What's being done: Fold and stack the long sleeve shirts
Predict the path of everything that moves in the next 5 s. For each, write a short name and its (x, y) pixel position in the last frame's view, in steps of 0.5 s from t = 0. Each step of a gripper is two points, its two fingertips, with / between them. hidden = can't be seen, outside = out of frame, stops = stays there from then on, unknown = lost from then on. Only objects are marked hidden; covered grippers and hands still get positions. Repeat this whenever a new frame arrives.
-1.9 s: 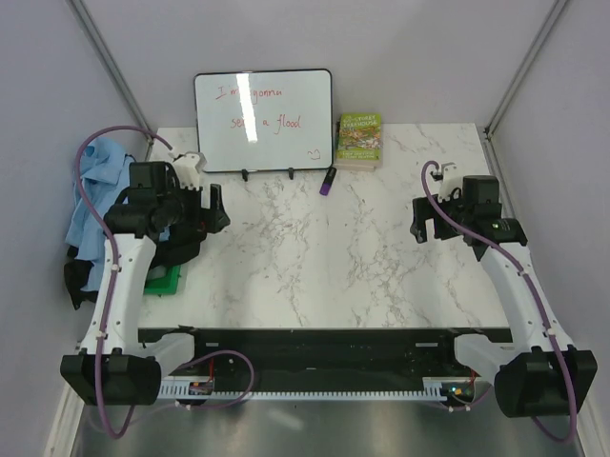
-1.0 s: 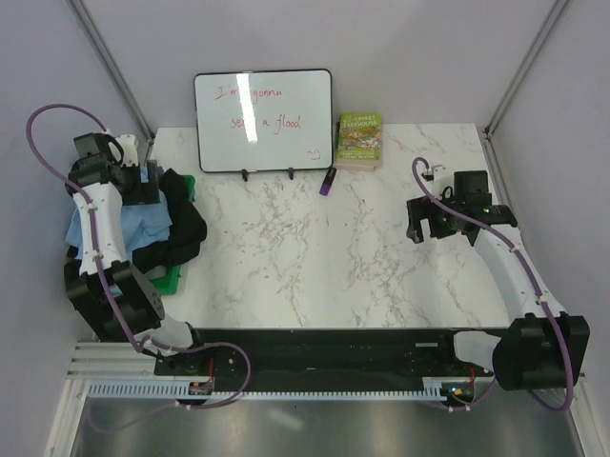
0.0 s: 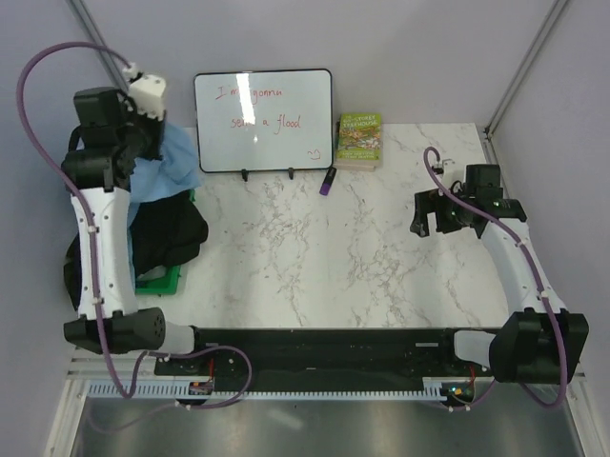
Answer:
light blue long sleeve shirt: (143, 181) (290, 148) (308, 183) (325, 218) (329, 227) (329, 227) (330, 226) (338, 224) (368, 240) (352, 229) (334, 240)
robot's left gripper: (161, 137)/(161, 137) (280, 52)/(280, 52) (334, 35)/(334, 35) (312, 149)/(339, 177) (255, 214)/(277, 231) (252, 243)/(269, 253) (287, 263)/(293, 290) (289, 262)/(289, 262) (255, 209)/(255, 209) (219, 175)/(219, 175) (222, 271)/(229, 288)
robot's right gripper: (411, 228)/(440, 221) (421, 225)/(448, 223) (427, 223)/(454, 223) (432, 223)/(456, 223) (404, 240)/(425, 230) (366, 252)/(381, 233) (403, 239)/(426, 227) (456, 229)/(456, 229) (530, 129)/(530, 129) (541, 160)/(541, 160) (532, 230)/(532, 230)

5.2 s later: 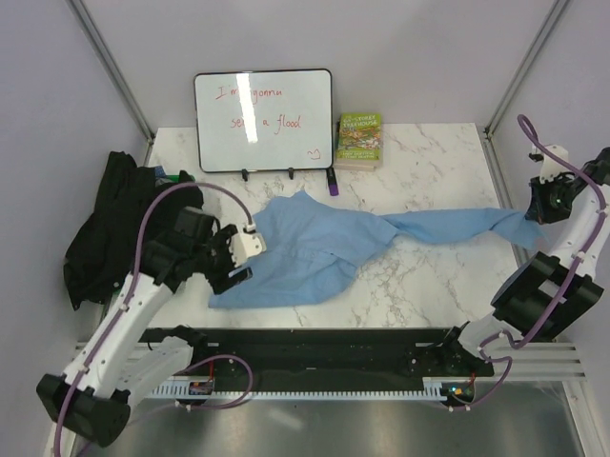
light blue long sleeve shirt: (329, 250) (326, 250) (326, 252) (329, 220) (343, 262) (339, 263) (338, 264) (339, 264) (341, 244) (339, 221) (343, 234)
purple marker with black cap: (332, 181) (332, 181) (332, 181) hidden (332, 181) (332, 181) (332, 181) (332, 181) (336, 179) (355, 174) (356, 173)
robot's left gripper: (231, 254)/(240, 280) (279, 184)/(290, 201) (279, 208)/(283, 212) (279, 166)/(279, 166) (233, 289)/(234, 312) (263, 231)/(273, 251) (251, 246)/(261, 259) (253, 270)/(258, 277) (258, 193)/(258, 193) (250, 252)/(250, 252) (234, 278)/(238, 298)
robot's right gripper: (527, 215)/(527, 215) (503, 203)/(503, 203) (494, 202)/(494, 202) (559, 189)/(559, 189) (498, 264)/(517, 241) (397, 197)/(412, 189) (383, 206)/(393, 201) (386, 211)/(386, 211) (432, 150)/(432, 150) (450, 245)/(450, 245) (455, 248)/(467, 228)

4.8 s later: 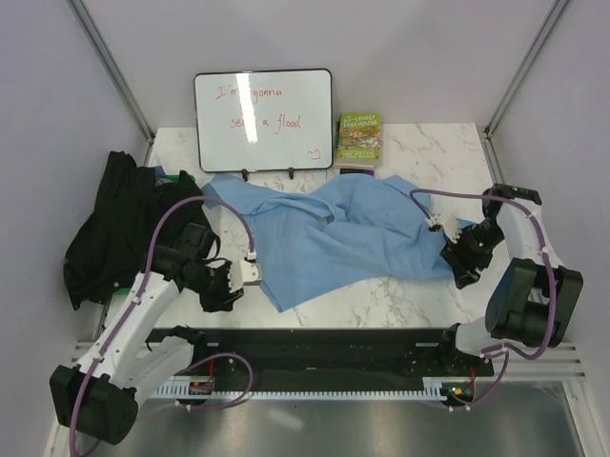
light blue long sleeve shirt: (343, 234) (343, 234) (343, 235) (350, 260) (348, 274) (348, 274) (348, 274) (350, 277) (353, 284) stops
robot's left gripper: (230, 298)/(232, 308) (262, 252)/(267, 270) (268, 260)/(271, 268) (246, 292)/(246, 292) (241, 259)/(244, 271) (256, 182)/(269, 190) (275, 188)/(275, 188) (317, 258)/(317, 258) (253, 267)/(252, 301) (270, 293)/(266, 321) (258, 286)/(258, 286)
robot's right gripper: (457, 286)/(464, 270) (422, 188)/(437, 180) (395, 178)/(412, 175) (435, 215)/(435, 215) (452, 228)/(467, 219) (392, 200)/(402, 197) (395, 220)/(403, 219) (413, 203)/(422, 202) (398, 220)/(407, 215) (394, 240)/(401, 234) (394, 240)/(401, 234)

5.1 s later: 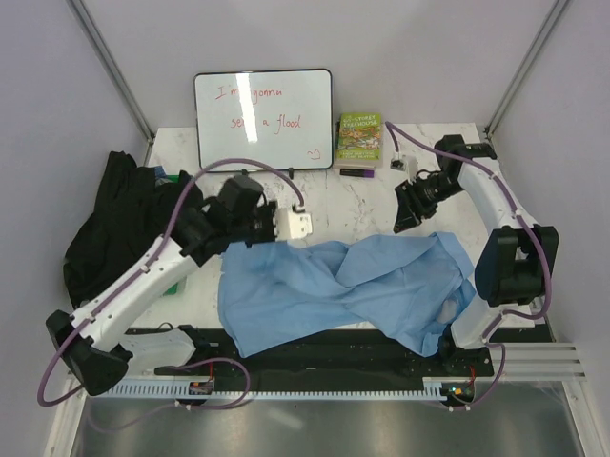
robot's left gripper: (274, 225)/(274, 225) (271, 240)/(271, 240) (263, 307)/(262, 309) (251, 319)/(246, 333) (248, 304)/(248, 320) (253, 289)/(255, 307) (247, 244)/(259, 254) (251, 261)/(261, 267) (263, 269)/(276, 275) (265, 276)/(278, 281) (282, 274)/(284, 274)
robot's right gripper: (394, 230)/(401, 224) (390, 208)/(398, 200) (340, 259)/(344, 248) (340, 283)/(342, 268) (346, 282)/(347, 270) (364, 285)/(366, 268) (364, 281)/(367, 269) (366, 233)/(366, 233) (382, 221)/(382, 221) (383, 217)/(383, 217) (383, 208)/(383, 208)

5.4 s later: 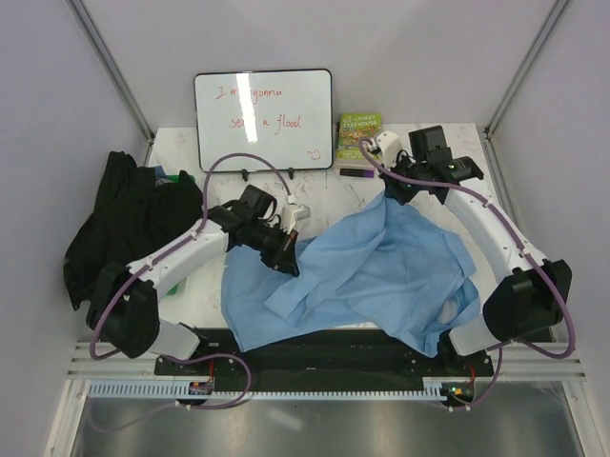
light blue long sleeve shirt: (360, 276) (360, 273) (360, 271) (369, 263) (368, 261) (367, 262) (373, 271) (378, 280) (374, 281) (367, 269) (361, 253)
robot's left gripper: (299, 275)/(299, 275) (276, 227)/(288, 245) (273, 221)/(279, 240) (273, 260)/(273, 260) (276, 200)/(281, 227) (283, 198)/(284, 219) (271, 220)/(271, 220) (258, 288)/(254, 309) (257, 241)/(261, 261) (249, 274)/(250, 276) (244, 183)/(244, 183)
robot's right gripper: (387, 194)/(387, 194) (399, 198)/(399, 198) (397, 193)/(397, 193) (426, 173)/(426, 173) (422, 189)/(422, 189) (422, 191)/(422, 191) (425, 190)/(425, 190) (430, 213)/(430, 213) (429, 218)/(429, 218) (429, 217)/(429, 217) (453, 155)/(453, 155)

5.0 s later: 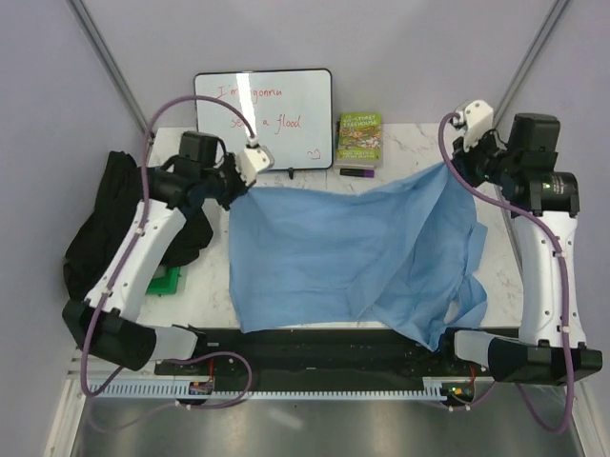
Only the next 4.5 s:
light blue long sleeve shirt: (360, 255) (390, 200) (428, 307) (370, 287) (344, 273) stops
robot's left gripper: (246, 192)/(246, 192) (184, 172)/(184, 172) (118, 204)/(118, 204) (224, 177)/(224, 177) (251, 195)/(251, 195) (248, 169)/(259, 182) (251, 233)/(262, 253) (251, 244)/(261, 264) (252, 244)/(262, 265) (253, 241)/(264, 260)
robot's right gripper: (450, 163)/(450, 163) (541, 128)/(541, 128) outside (489, 146)/(489, 146) (435, 169)/(435, 169) (448, 164)/(473, 149) (465, 252)/(486, 251) (457, 265)/(474, 269) (461, 262)/(461, 262) (455, 244)/(455, 244)

